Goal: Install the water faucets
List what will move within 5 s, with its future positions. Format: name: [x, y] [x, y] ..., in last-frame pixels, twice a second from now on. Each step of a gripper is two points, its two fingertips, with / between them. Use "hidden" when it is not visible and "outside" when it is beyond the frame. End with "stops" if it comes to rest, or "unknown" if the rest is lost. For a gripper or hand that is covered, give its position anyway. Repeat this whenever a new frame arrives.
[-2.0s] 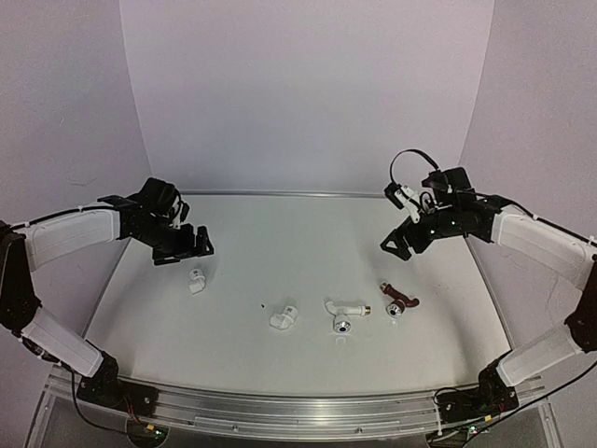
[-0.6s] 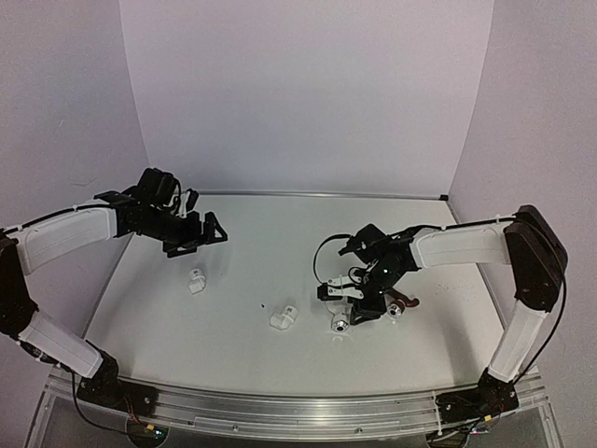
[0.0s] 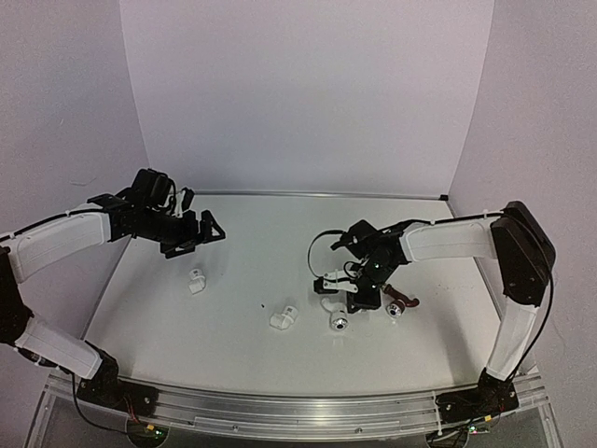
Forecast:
white faucet with chrome knob: [340, 311] [304, 209] [293, 193] [297, 179] [295, 184] [296, 187] [294, 192] [289, 194] [291, 199] [294, 206] [298, 217]
left gripper: [225, 237]/[220, 233] [227, 205]/[223, 202] [271, 209]/[269, 204] [291, 217]/[289, 214] [300, 210]/[297, 201] [303, 212]/[299, 203] [301, 217]/[299, 211] [295, 219]/[292, 214] [287, 227]/[285, 221] [281, 237]/[280, 230] [285, 250]/[283, 243]
right gripper: [350, 313]/[352, 301] [309, 217]/[315, 213] [295, 202]/[300, 198] [293, 191]/[297, 185] [292, 196]/[298, 190] [292, 199]/[298, 193] [289, 203]/[295, 197] [296, 194]/[321, 206] [317, 217]/[326, 213] [335, 242]/[325, 221] [322, 245]/[310, 230]

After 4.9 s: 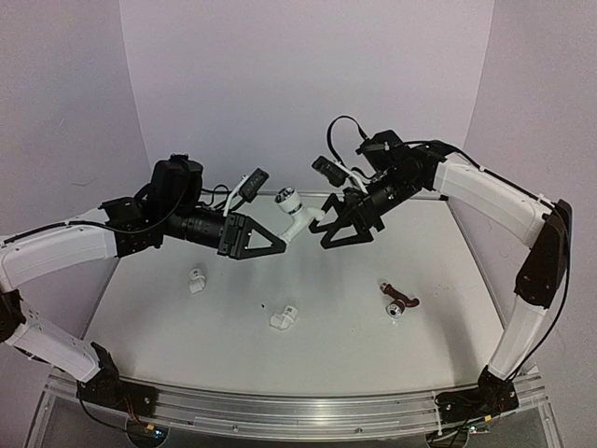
white faucet with chrome knob: [298, 217] [298, 222] [300, 225] [302, 229] [304, 233] [314, 219] [331, 209] [352, 209] stops
white elbow pipe fitting: [284, 318] [284, 318] [284, 318] [284, 318] [284, 318] [284, 318] [284, 318] [284, 318] [284, 318] [280, 317] [260, 306]
left gripper: [285, 249]/[284, 243] [284, 255]/[282, 249] [287, 257]/[286, 250] [291, 258]/[291, 250] [295, 259]/[296, 251] [275, 252]/[274, 246] [266, 273]/[260, 266] [279, 317]/[267, 311] [299, 314]/[283, 325] [306, 311]/[286, 329] [280, 307]/[249, 306]
right gripper: [323, 245]/[311, 230] [317, 243]/[308, 230] [313, 247]/[305, 235] [310, 251]/[302, 240] [307, 255]/[299, 245] [312, 240]/[308, 230] [326, 227]/[327, 218] [344, 225]/[347, 216] stops

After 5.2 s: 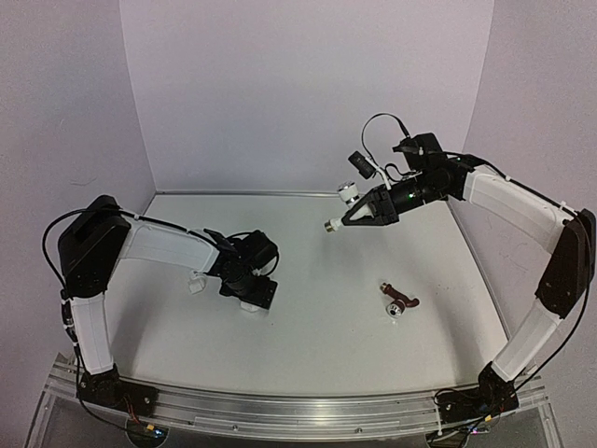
white faucet with chrome knob: [351, 206] [352, 205] [353, 206] [355, 205] [357, 203] [365, 194] [367, 192] [370, 190] [370, 191] [370, 192] [370, 207]
white elbow pipe fitting: [254, 302] [253, 301] [253, 301] hidden hidden [291, 299] hidden hidden hidden hidden [296, 299]
left gripper: [271, 306]/[237, 299] [282, 305]/[232, 298] [277, 303]/[226, 298] [290, 309]/[243, 303] [320, 311]/[277, 302] [313, 306]/[274, 298] [306, 306]/[271, 304] [315, 311]/[286, 305] [314, 310]/[298, 303] [307, 305]/[296, 303] [299, 314]/[289, 309]
right gripper: [342, 222]/[345, 214] [344, 222]/[346, 213] [345, 223]/[348, 215] [346, 222]/[349, 213] [348, 220]/[351, 211] [355, 211]/[358, 202] [357, 209]/[360, 200] [360, 207]/[363, 198] [361, 206]/[364, 197] [361, 208]/[364, 199] [361, 223]/[363, 214]

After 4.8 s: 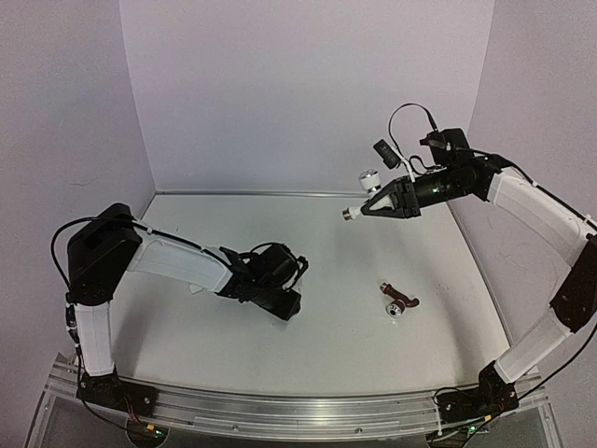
white faucet with chrome knob: [370, 196] [369, 219] [369, 225] stops
white elbow pipe fitting: hidden [295, 303] [293, 322] [293, 326] [293, 322] [292, 316] [291, 311] [291, 309] [291, 309] [288, 303] [286, 301]
left gripper: [297, 314]/[285, 316] [300, 318]/[291, 308] [296, 337]/[287, 331] [299, 343]/[285, 342] [296, 341]/[285, 338] [283, 335]/[283, 324] [270, 329]/[281, 309] [279, 334]/[291, 310] [285, 332]/[298, 307] [274, 329]/[286, 305] [277, 325]/[275, 301]
right gripper: [361, 213]/[364, 203] [361, 235]/[363, 225] [361, 240]/[363, 231] stops

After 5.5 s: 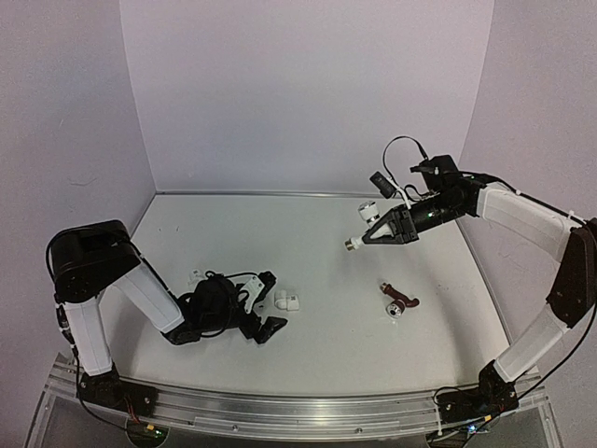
white faucet with chrome knob: [369, 227] [369, 227] [369, 227] [369, 227] [359, 201] [350, 185] [344, 187] [331, 194] [323, 196] [322, 196] [318, 188]
white elbow pipe fitting: [286, 301] [286, 301] [286, 301] [287, 302] [284, 271] [280, 247] [274, 239] [272, 233] [271, 231] [272, 231] [279, 224]
left gripper: [287, 321]/[266, 296] [291, 317]/[274, 292] [302, 311]/[289, 290] [298, 310]/[288, 295] [294, 279]/[285, 263] [288, 256]/[280, 238] [278, 247]/[272, 227] [275, 238]/[269, 219] [273, 235]/[268, 217] [274, 234]/[269, 217] [281, 225]/[274, 213]
right gripper: [363, 242]/[365, 233] [363, 242]/[365, 233] [363, 242]/[365, 233] [363, 242]/[365, 233] [352, 218]/[351, 207] [343, 205]/[340, 191] [337, 212]/[331, 195] [325, 219]/[318, 200] [316, 222]/[310, 201] [316, 222]/[310, 199] [312, 213]/[310, 192]

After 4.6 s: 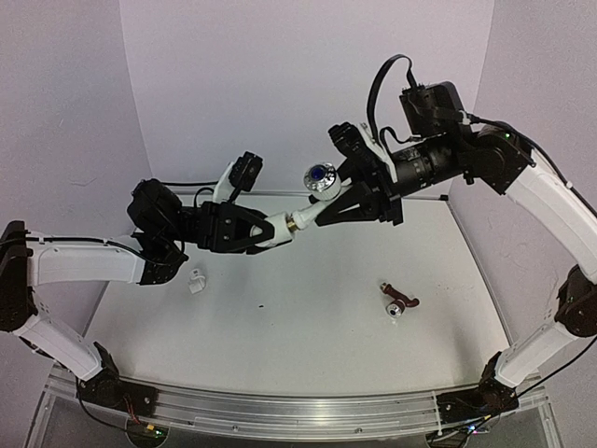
white faucet with chrome knob: [322, 196] [317, 188] [316, 186] [317, 185] [335, 186] [352, 175] [352, 189] [341, 216] [334, 233] [333, 239] [338, 251]
white elbow pipe fitting: [272, 231] [280, 223] [276, 220] [275, 218] [271, 221] [263, 227] [265, 236] [266, 239] [268, 244] [273, 248] [276, 251]
left gripper: [274, 233]/[269, 217] [282, 224]/[275, 213] [278, 221]/[272, 209] [278, 219]/[271, 207] [272, 224]/[265, 208] [263, 231]/[260, 212] [264, 240]/[262, 219] [266, 242]/[264, 222] [269, 247]/[266, 226] [275, 250]/[270, 230] [279, 253]/[274, 234]
right gripper: [316, 222]/[310, 199] [312, 212]/[310, 191] [311, 209]/[310, 189] [311, 209]/[311, 188] [325, 208]/[324, 182] [336, 197]/[335, 167] [333, 211]/[331, 179] [325, 235]/[322, 204] [321, 250]/[317, 219] [322, 254]/[317, 224] [327, 258]/[321, 231]

